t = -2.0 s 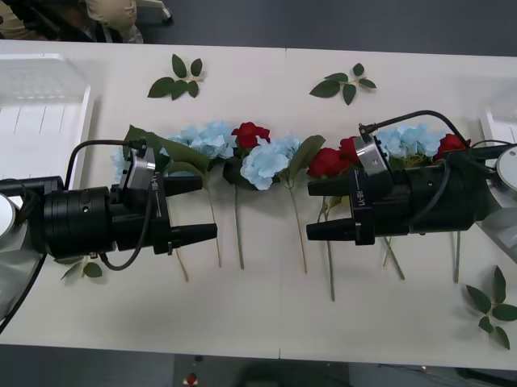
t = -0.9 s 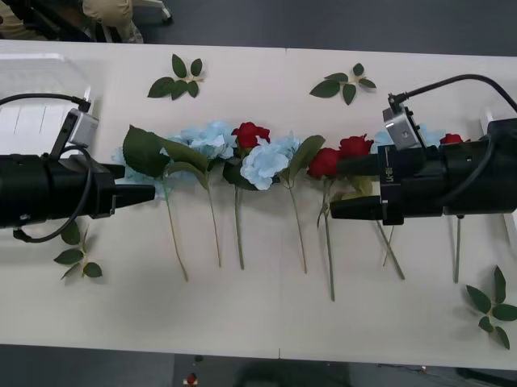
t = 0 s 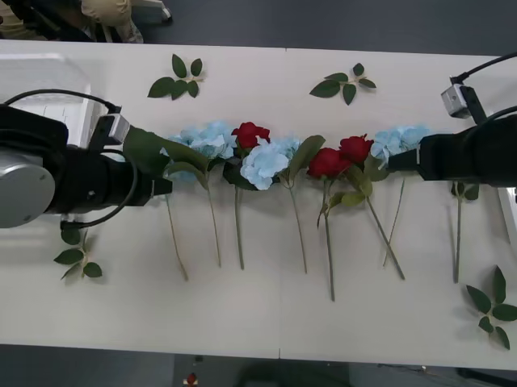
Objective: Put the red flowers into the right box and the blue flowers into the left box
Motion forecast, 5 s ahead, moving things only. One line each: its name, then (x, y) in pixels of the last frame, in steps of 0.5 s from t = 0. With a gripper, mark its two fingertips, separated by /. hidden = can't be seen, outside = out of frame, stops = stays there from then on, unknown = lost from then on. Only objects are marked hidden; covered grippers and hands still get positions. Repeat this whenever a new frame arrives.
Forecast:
blue hydrangea flower: (158, 187) (158, 187) (158, 187) (158, 187) (158, 187) (158, 187) (150, 184) (104, 161) (33, 125) (4, 147) hidden
red rose: (457, 193) (457, 193) (457, 193) (457, 193) (457, 193) (457, 193) (458, 193) (460, 188) (466, 161) (482, 139) hidden
robot's left gripper: (168, 188)/(125, 187) (174, 192)/(133, 193) (175, 197)/(134, 197) (188, 198)/(148, 195) (187, 204)/(148, 201) (175, 207)/(155, 206) (164, 206)/(164, 206) (100, 181)/(99, 181) outside outside outside
robot's right gripper: (394, 161)/(432, 163) (456, 153)/(498, 166) (465, 164)/(506, 180) (442, 173)/(481, 186) (434, 180)/(475, 187) (432, 189)/(472, 195) (439, 189)/(469, 193) (453, 190)/(453, 190) (453, 168)/(454, 168) (510, 120)/(510, 120) outside

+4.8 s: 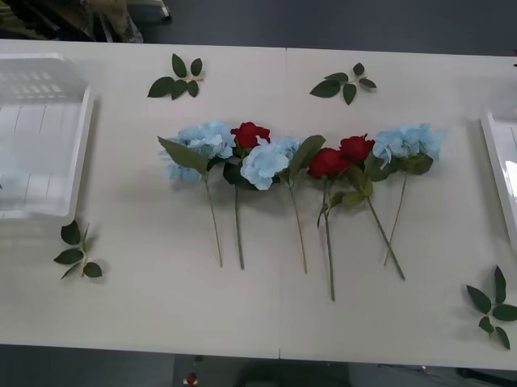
blue hydrangea flower: (203, 176) (203, 176) (203, 176) (203, 176) (203, 176) (203, 176) (203, 176) (203, 176) (203, 176) (201, 173) (195, 165)
robot's left gripper: outside outside outside (62, 138)/(31, 126) (131, 179)/(94, 169) (191, 200)/(152, 200) (225, 199)/(184, 200) (229, 200)/(190, 202) (244, 191)/(205, 188) (244, 199)/(207, 196) (225, 196)/(222, 196)
robot's right gripper: outside outside outside outside outside outside (512, 124)/outside (442, 154)/(485, 159) (400, 181)/(440, 187) (384, 178)/(422, 186) (383, 181)/(420, 187)

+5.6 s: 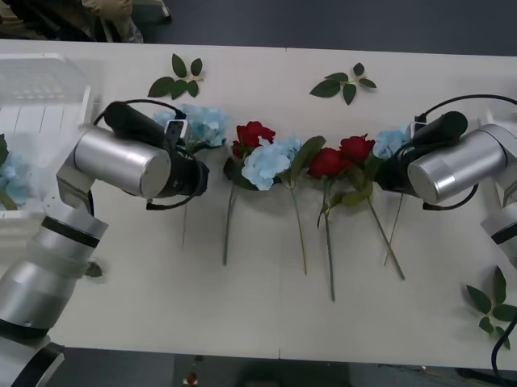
blue hydrangea flower: (188, 156) (117, 134) (45, 112) (11, 126) (19, 153) (27, 157) (34, 151) stops
blue hydrangea flower: (403, 176) (403, 177) (402, 178) (405, 161) (444, 143) (469, 134) (430, 112) (364, 90) (302, 76) (281, 74) (287, 71)
robot's left gripper: (192, 180)/(192, 180) (146, 160)/(146, 160) (24, 144)/(24, 144) outside outside (3, 201)/outside (20, 167)/outside (81, 162)/(72, 133) (150, 202)/(141, 164) (230, 210)/(216, 172) (271, 195)/(254, 156)
robot's right gripper: (378, 178)/(415, 184) (382, 183)/(418, 188) (399, 185)/(401, 185) (397, 182)/(397, 182) (442, 150)/(442, 150) (472, 145)/(472, 145) (411, 133)/(411, 133) (358, 91)/(358, 91) (278, 96)/(279, 96) (269, 97)/(269, 97) (275, 90)/(276, 90)

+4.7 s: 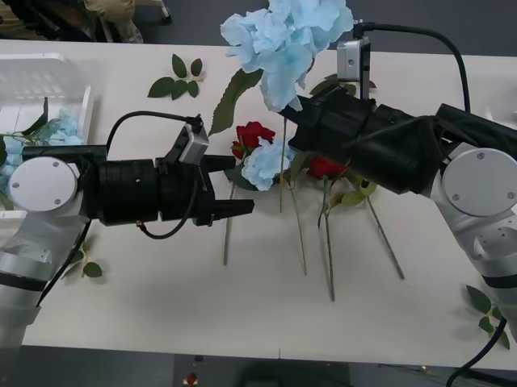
blue hydrangea flower: (283, 73) (290, 69) (290, 69) (279, 68) (260, 65) (241, 62) (124, 48) (10, 36) (6, 56) (3, 96) (6, 107)
robot's left gripper: (250, 203)/(235, 165) (275, 190)/(259, 154) (294, 178)/(281, 155) (288, 164)/(288, 163) (287, 161)/(287, 161) (269, 156)/(269, 156) (113, 159)/(113, 159) outside outside outside outside
robot's right gripper: (271, 95)/(271, 95) (275, 90)/(276, 90) (275, 90)/(275, 90) (274, 89)/(275, 89) (269, 92)/(280, 86) (259, 99)/(291, 80) (284, 123)/(310, 101) (372, 129)/(400, 132) (398, 162)/(437, 171) (369, 164)/(410, 166) (351, 177)/(390, 175)

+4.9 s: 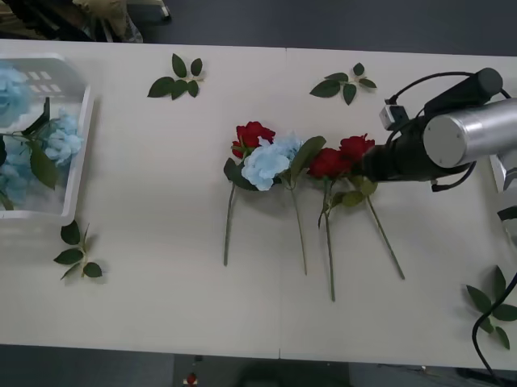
red rose: (365, 192) (365, 192) (365, 192) (365, 192) (365, 192) (375, 185) hidden hidden hidden hidden hidden
blue hydrangea flower: (2, 101) (26, 134) (23, 134) (21, 121) stops
robot's left gripper: outside outside outside (1, 145)/outside (61, 148)/(39, 121) (172, 182)/(145, 158) (211, 200)/(183, 170) (227, 198)/(199, 169) (237, 191)/(211, 164) (255, 193)/(231, 165) (253, 189)/(241, 175)
robot's right gripper: (353, 172)/(393, 171) (347, 188)/(386, 182) (345, 196)/(383, 188) (345, 182)/(372, 176) (358, 179)/(358, 179) (367, 172)/(368, 172) (431, 123)/(432, 123) outside outside outside outside

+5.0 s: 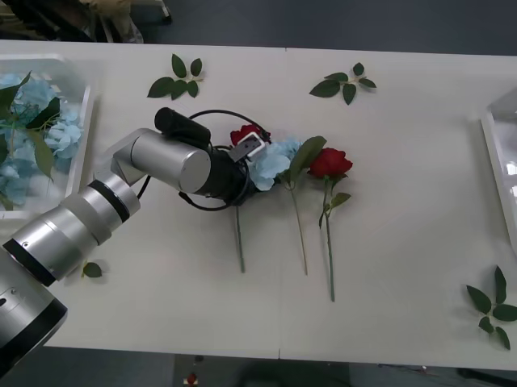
red rose: (241, 184) (242, 177) (202, 135) (181, 112) (188, 120) (226, 129) (265, 105) (281, 94) (280, 92) (278, 98) (278, 100)
blue hydrangea flower: (287, 186) (288, 190) (274, 186) stops
robot's left gripper: (253, 189)/(241, 175) (244, 177)/(244, 177) (194, 133)/(193, 133) (184, 94)/(183, 94) (184, 144)/(184, 143) (230, 130)/(229, 130) (279, 103)/(278, 103) (286, 103)/(285, 103) (286, 102)/(286, 101) (284, 108)/(284, 107) (284, 108)/(284, 107)
robot's right gripper: outside outside outside (494, 93)/outside (504, 109)/outside (500, 150)/(514, 137) (464, 178)/(473, 150) (412, 201)/(417, 172) (347, 198)/(350, 167) (290, 197)/(296, 163) (270, 218)/(275, 181)

